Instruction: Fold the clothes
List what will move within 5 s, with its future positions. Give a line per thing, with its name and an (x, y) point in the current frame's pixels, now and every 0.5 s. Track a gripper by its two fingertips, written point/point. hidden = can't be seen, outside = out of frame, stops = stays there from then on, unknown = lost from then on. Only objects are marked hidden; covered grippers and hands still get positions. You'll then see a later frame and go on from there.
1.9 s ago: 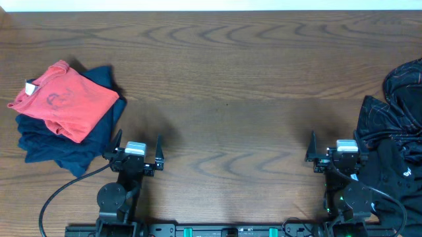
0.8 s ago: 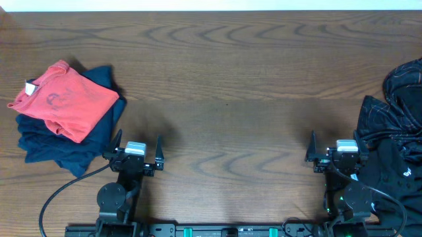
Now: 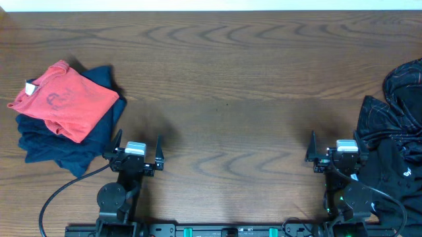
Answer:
dark jersey with contour-line pattern: (399, 122) (399, 122) (399, 122) (399, 122) (399, 122) (399, 122) (399, 122) (399, 122) (366, 110) (324, 95) (307, 89)
plain black garment with white logo: (402, 174) (402, 174) (402, 174) (402, 174) (402, 174) (402, 174) (402, 174) (402, 174) (387, 159) (369, 141) (361, 133)
robot's left gripper: (123, 131)/(159, 137) (123, 131)/(159, 137) (123, 131)/(159, 137) (127, 135)/(161, 139) (130, 129)/(164, 132) (138, 127)/(170, 128) (138, 127)/(170, 128) (138, 127)/(170, 128) (138, 123)/(170, 125) (138, 120)/(170, 122) (150, 114)/(180, 114)
robot's right gripper: (314, 132)/(353, 132) (314, 132)/(353, 132) (315, 132)/(354, 132) (315, 136)/(353, 138) (323, 132)/(361, 138) (342, 118)/(376, 128) (364, 125)/(394, 141) (361, 119)/(372, 125) (345, 98)/(345, 98) (285, 67)/(313, 65) (333, 128)/(365, 142)

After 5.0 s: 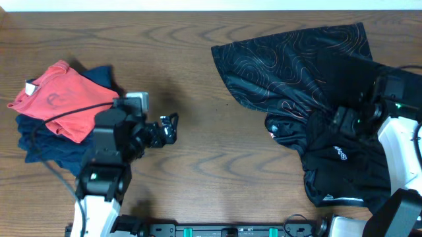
dark jersey with contour-line pattern: (307, 89) (307, 89) (307, 89) (307, 89) (307, 89) (307, 89) (296, 91) (276, 91) (262, 89) stops
plain black garment with white logo: (361, 133) (361, 133) (361, 133) (361, 133) (361, 133) (361, 133) (352, 132) (323, 127) (298, 121) stops
robot's left gripper: (150, 114)/(180, 114) (222, 117)/(246, 122) (265, 132)/(286, 140) (279, 122)/(280, 122) (263, 122)/(281, 127) (275, 119)/(280, 121) (238, 107)/(239, 107) (147, 76)/(149, 76) (167, 126)/(183, 118) (178, 147)/(197, 140) (182, 149)/(197, 141)
robot's right gripper: (333, 128)/(365, 142) (322, 148)/(352, 164) (320, 150)/(350, 166) (319, 150)/(348, 165) (319, 150)/(348, 165) (319, 150)/(348, 165) (333, 156)/(334, 156) (354, 160)/(359, 163) (290, 138)/(309, 141) (243, 141)/(267, 127) (247, 144)/(248, 144)

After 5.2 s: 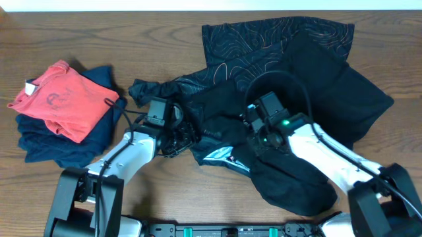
dark jersey with contour-line pattern: (262, 89) (261, 99) (254, 97) (242, 89) (242, 89) (241, 89) (236, 91) (231, 93) (228, 94) stops
plain black garment with white logo: (298, 121) (332, 131) (368, 147) (371, 148) (371, 148) (372, 150) (378, 159) (385, 169) (390, 176) stops
robot's left gripper: (188, 146)/(201, 139) (192, 139)/(192, 139) (145, 80)/(145, 80) (147, 117)/(164, 109) (193, 153)/(213, 146) (208, 149)/(228, 144) (204, 154)/(223, 147) (161, 143)/(177, 132) (163, 156)/(184, 144) stops
robot's right gripper: (256, 140)/(256, 139) (339, 141)/(340, 141) outside (386, 131)/(396, 141) (341, 130)/(349, 135) (338, 125)/(350, 131) (397, 136)/(415, 154) (395, 101)/(410, 120) (315, 104)/(336, 113) (314, 95)/(329, 103) (322, 93)/(334, 100)

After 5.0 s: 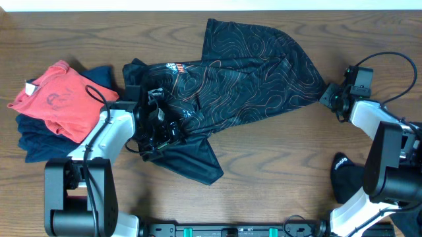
dark jersey with contour-line pattern: (228, 94) (231, 98) (234, 102) (241, 111) (241, 111) (241, 111) (248, 108) (257, 104) (255, 102) (261, 92) (263, 43)
robot's left gripper: (164, 154)/(185, 143) (164, 154)/(185, 143) (164, 170)/(187, 156) (170, 174)/(193, 161) (175, 161)/(190, 152) (177, 156)/(178, 155) (164, 130)/(165, 129) (155, 94)/(156, 94) (102, 62)/(103, 62) (134, 17)/(135, 17) outside
robot's right gripper: (322, 93)/(334, 100) (323, 92)/(323, 93) (356, 118)/(356, 118) (368, 125)/(368, 125) (368, 127)/(368, 127) (366, 129)/(366, 129) (384, 137)/(384, 137) (417, 107)/(417, 107) outside outside outside

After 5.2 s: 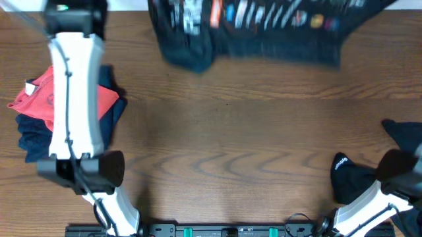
dark jersey with contour-line pattern: (264, 23) (257, 36) (262, 82) (264, 103) (263, 98) (262, 94) (262, 93) stops
robot's left gripper: outside (139, 41)/(139, 41) (164, 124)/(165, 124) (162, 169)/(163, 169) (166, 122)/(166, 122) (168, 107)/(168, 106) (160, 115)/(172, 111) (184, 136)/(200, 135) (210, 147)/(226, 151) (211, 147)/(211, 147) (206, 82)/(217, 85)
robot's right gripper: outside outside (391, 133)/(391, 133) (392, 156)/(392, 156) (381, 126)/(381, 126) (379, 108)/(379, 108) (375, 108)/(383, 113) (359, 134)/(366, 138) stops

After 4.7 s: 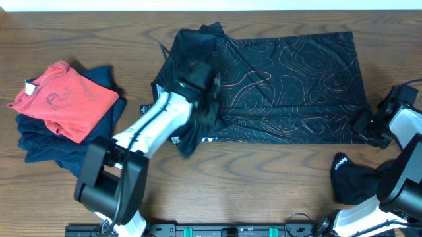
dark jersey with contour-line pattern: (262, 90) (262, 90) (262, 90) (262, 90) (262, 90) (262, 90) (262, 90) (262, 90) (262, 90) (262, 96) (262, 112)
robot's left gripper: (209, 111)/(209, 112) (198, 94)/(214, 98) (158, 124)/(178, 122) (166, 125)/(183, 121) (164, 129)/(182, 125) (164, 129)/(181, 125) (163, 129)/(181, 125) (163, 129)/(181, 125) (163, 129)/(181, 126) (162, 133)/(180, 129) (155, 162)/(174, 158)
robot's right gripper: (358, 134)/(365, 139) (358, 134)/(365, 138) (355, 132)/(366, 139) (352, 131)/(361, 137) (367, 108)/(381, 117) (364, 112)/(376, 120) (363, 114)/(374, 122) (368, 114)/(368, 114) (358, 89)/(365, 96) (360, 126)/(366, 131) (367, 158)/(367, 158)

